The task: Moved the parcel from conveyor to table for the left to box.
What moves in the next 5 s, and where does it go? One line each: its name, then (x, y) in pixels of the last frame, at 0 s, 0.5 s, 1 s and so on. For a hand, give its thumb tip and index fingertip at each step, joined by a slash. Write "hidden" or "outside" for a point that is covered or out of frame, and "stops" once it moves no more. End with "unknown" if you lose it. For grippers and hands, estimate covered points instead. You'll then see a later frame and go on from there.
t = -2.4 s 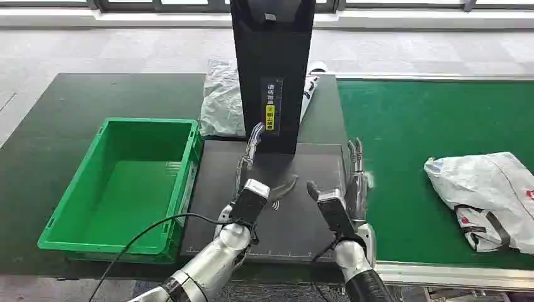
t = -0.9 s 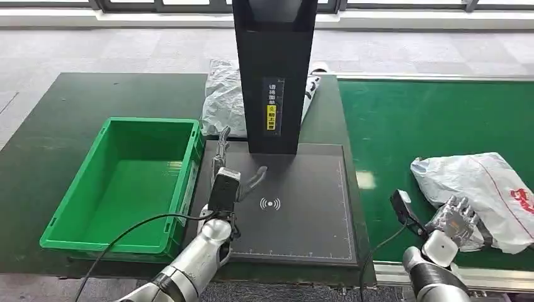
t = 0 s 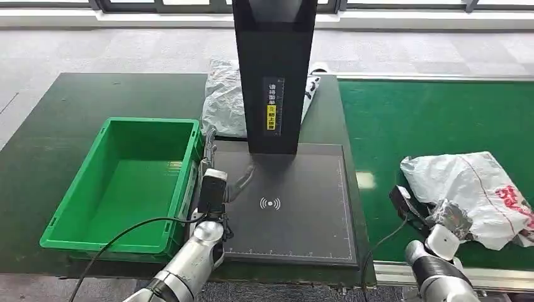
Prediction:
white parcel with red and black print: (471, 199) (454, 192) (420, 194) (396, 193) (364, 195) (334, 198) (320, 205) (314, 208) (313, 208) (313, 208) (312, 213)
crumpled white parcel with faded logo: hidden hidden hidden hidden hidden hidden hidden (532, 158) (531, 163) (530, 169) (529, 175)
left robot hand: (252, 167)/(214, 128) (251, 167)/(212, 129) (250, 169)/(211, 130) (249, 168)/(209, 130) (247, 164)/(205, 126) (244, 159)/(201, 120) (245, 158)/(201, 118) (246, 157)/(205, 118) (247, 158)/(206, 120) (261, 168)/(235, 121) (282, 213)/(305, 173)
right robot hand: (431, 209)/(443, 201) (408, 188)/(416, 177) (375, 184)/(381, 172) (351, 181)/(356, 168) (303, 187)/(305, 170) (262, 194)/(258, 176) (249, 205)/(243, 190) (247, 203)/(243, 186) (266, 191)/(285, 144) (291, 167)/(327, 119) (323, 157)/(365, 115)

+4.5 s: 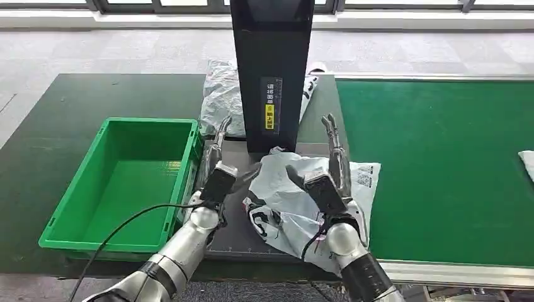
white parcel with red and black print: (313, 208) (312, 213) (304, 211) (243, 184) (183, 157) (134, 139) (130, 153) (127, 164) stops
crumpled white parcel with faded logo: (530, 169) (529, 174) (527, 179) (526, 184) (526, 188) (525, 192) (523, 196) (522, 199) (519, 201) (517, 202) (513, 202)
left robot hand: (259, 165)/(229, 118) (282, 213)/(306, 171) (285, 213)/(291, 199) (224, 177)/(223, 160) (163, 141)/(154, 120) (116, 116)/(103, 93) (122, 132)/(120, 109) (127, 145)/(130, 118) (121, 146)/(113, 99) (162, 145)/(146, 97) (213, 146)/(190, 103)
right robot hand: (289, 168)/(325, 119) (322, 157)/(365, 115) (330, 160)/(375, 119) (331, 173)/(376, 133) (332, 186)/(377, 147) (333, 197)/(377, 159) (333, 204)/(375, 163) (333, 209)/(372, 166) (332, 209)/(370, 165) (330, 206)/(367, 161) (328, 199)/(364, 156)

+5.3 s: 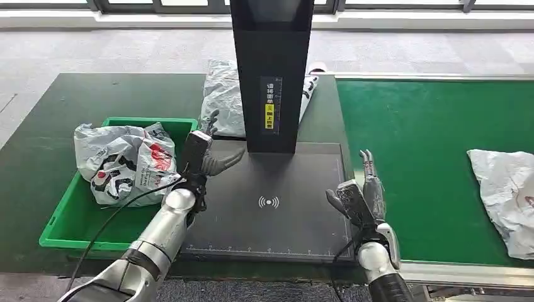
crumpled white parcel with faded logo: (511, 202) (508, 202) (504, 202) (500, 202) (495, 203) (491, 203) (487, 203) (483, 203) (473, 205) (462, 203) (386, 171)
left robot hand: (244, 149)/(217, 111) (248, 153)/(220, 113) (246, 157)/(214, 122) (241, 163)/(207, 132) (239, 168)/(205, 136) (236, 171)/(203, 138) (233, 168)/(200, 136) (234, 163)/(200, 131) (232, 162)/(198, 131) (231, 162)/(197, 131) (230, 159)/(195, 126)
right robot hand: (328, 192)/(362, 152) (327, 180)/(360, 141) (346, 180)/(376, 139) (406, 199)/(433, 157) (438, 219)/(467, 184) (445, 226)/(475, 193) (444, 225)/(474, 196) (447, 226)/(475, 206) (450, 224)/(470, 211) (442, 215)/(458, 204) (376, 185)/(386, 172)

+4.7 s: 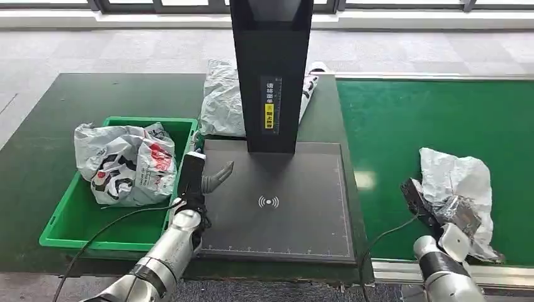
crumpled white parcel with faded logo: (458, 201) (352, 162) (312, 168) (306, 180) (300, 192) (300, 202) (300, 200) (281, 175) (251, 138) (180, 124) (107, 142)
long white parcel with dark red print: hidden hidden hidden hidden hidden (530, 164) (529, 167) (528, 171) (527, 174) (526, 177) (526, 182)
left robot hand: (231, 162)/(197, 131) (230, 158)/(195, 124) (236, 159)/(203, 124) (252, 175)/(228, 135) (268, 191)/(253, 145) (280, 210)/(279, 168) (281, 221)/(290, 193) (266, 195)/(266, 177) (236, 155)/(227, 135) (173, 145)/(157, 126) (119, 157)/(94, 138)
right robot hand: (436, 209)/(451, 199) (342, 178)/(348, 164) (285, 181)/(290, 165) (295, 174)/(313, 147) (305, 167)/(336, 129) (316, 164)/(355, 121) (325, 170)/(366, 129) (330, 178)/(372, 137) (332, 177)/(377, 138) (331, 178)/(376, 139) (331, 184)/(375, 145)

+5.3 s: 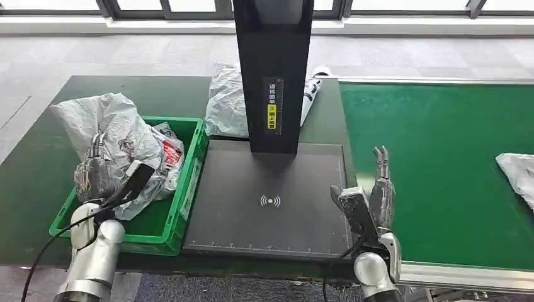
long white parcel with dark red print: (526, 185) (524, 190) (523, 193) (521, 196) (518, 198) (515, 199) (512, 201) (508, 201) (503, 202) (499, 203) (495, 203)
left robot hand: (133, 160)/(102, 133) (122, 163)/(65, 136) (146, 162)/(89, 129) (226, 177)/(193, 128) (261, 187)/(239, 136) (258, 193)/(235, 151) (256, 193)/(233, 154) (253, 191)/(229, 154) (246, 189)/(222, 154) (241, 188)/(216, 153) (236, 188)/(209, 154)
right robot hand: (333, 188)/(376, 148) (335, 190)/(378, 152) (336, 189)/(379, 151) (324, 177)/(361, 137) (333, 180)/(363, 138) (357, 195)/(381, 149) (385, 204)/(410, 159) (416, 216)/(446, 178) (445, 230)/(477, 199) (445, 228)/(474, 199) (443, 225)/(469, 197)

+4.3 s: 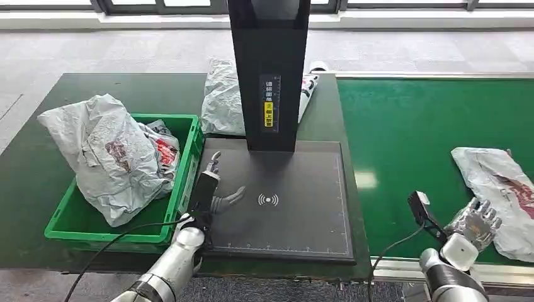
long white parcel with dark red print: (501, 203) (497, 203) (493, 203) (489, 203) (485, 203) (480, 203) (475, 203) (471, 203) (465, 205) (459, 209) (391, 171)
left robot hand: (244, 188)/(219, 153) (238, 188)/(211, 154) (232, 188)/(204, 155) (230, 188)/(202, 155) (229, 188)/(200, 155) (229, 188)/(200, 155) (229, 188)/(200, 155) (229, 188)/(200, 155) (230, 185)/(201, 153) (231, 181)/(202, 149) (231, 179)/(202, 146)
right robot hand: (446, 229)/(476, 199) (444, 226)/(471, 198) (441, 223)/(466, 196) (440, 223)/(464, 197) (440, 224)/(464, 198) (440, 224)/(464, 199) (440, 224)/(464, 199) (440, 224)/(464, 200) (440, 224)/(461, 204) (441, 222)/(457, 210) (388, 191)/(398, 179)

